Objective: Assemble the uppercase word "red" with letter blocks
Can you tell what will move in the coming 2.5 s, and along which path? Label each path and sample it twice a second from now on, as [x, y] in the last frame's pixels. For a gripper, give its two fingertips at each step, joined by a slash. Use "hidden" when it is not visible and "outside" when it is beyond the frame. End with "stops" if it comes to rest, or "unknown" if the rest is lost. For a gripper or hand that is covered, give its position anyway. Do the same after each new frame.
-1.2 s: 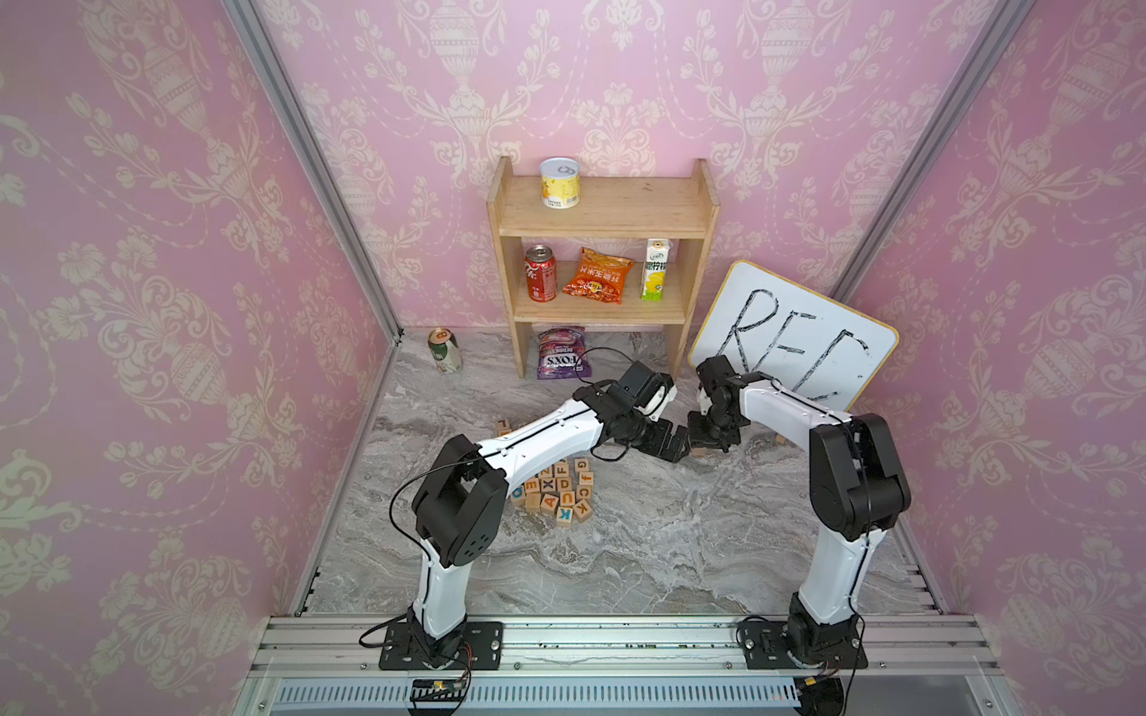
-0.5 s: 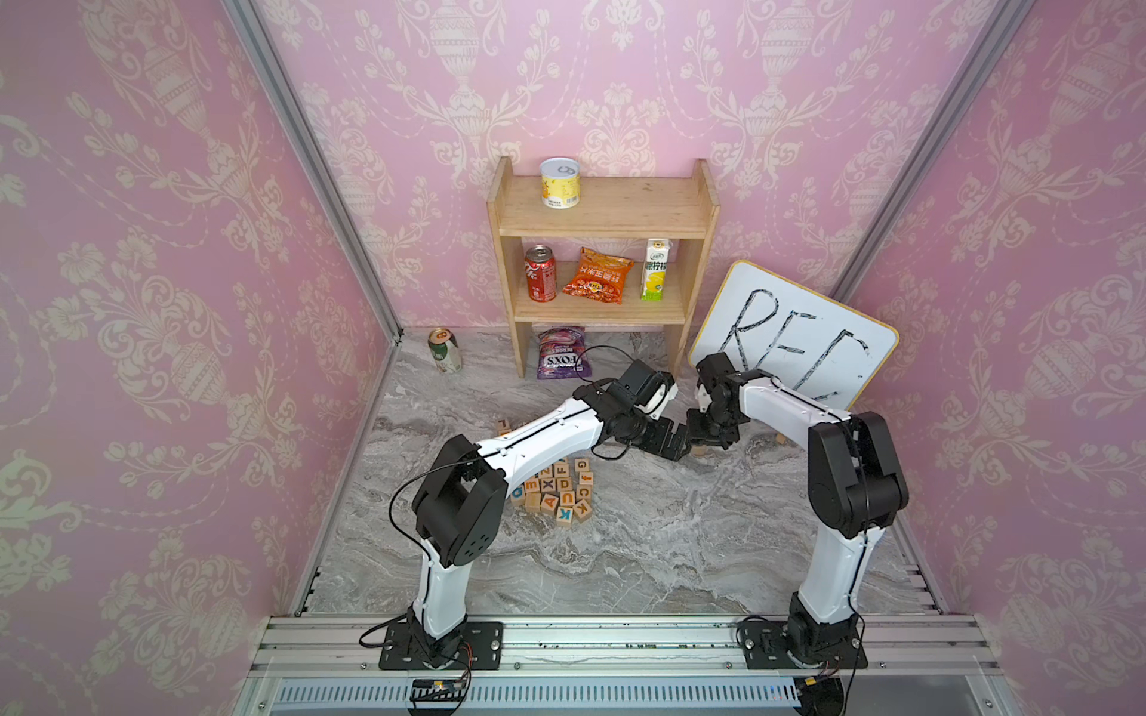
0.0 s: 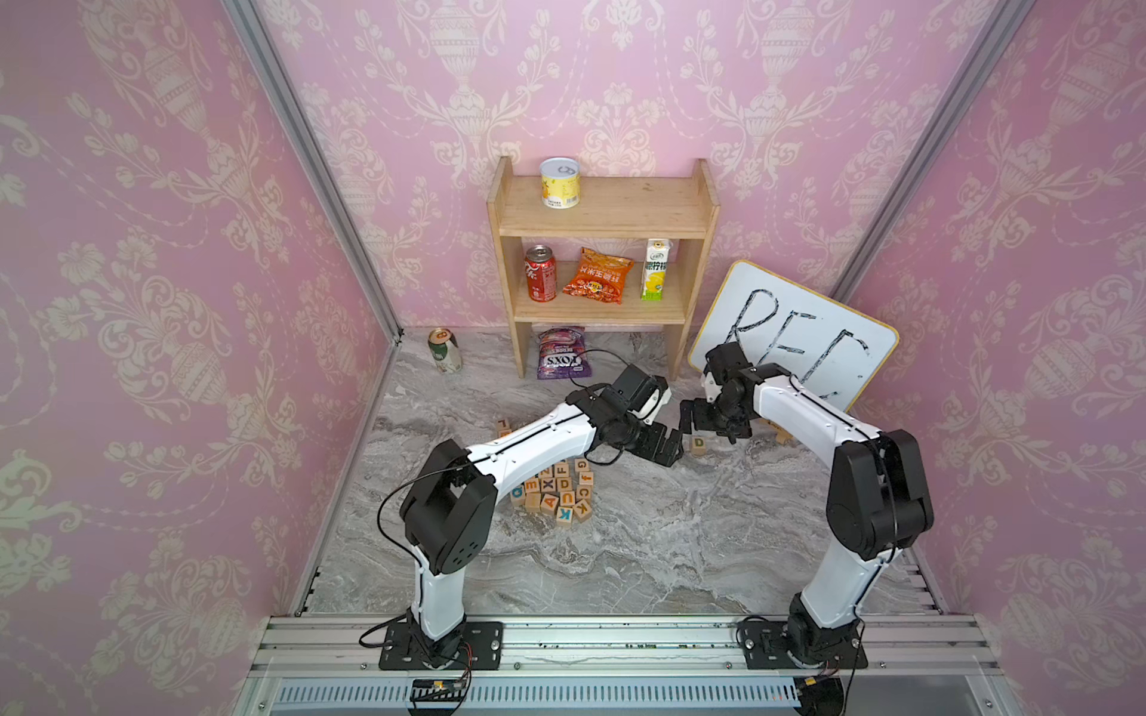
robot's left gripper: [641, 441]/[681, 454] [602, 447]/[644, 462] [509, 447]/[557, 453] [432, 451]/[480, 440] [423, 444]/[467, 430] [429, 438]/[472, 429]
robot's right gripper: [680, 429]/[722, 432] [673, 457]/[717, 456] [709, 474]/[757, 472] [737, 449]/[786, 452] [742, 432]/[787, 438] [736, 423]/[780, 428]

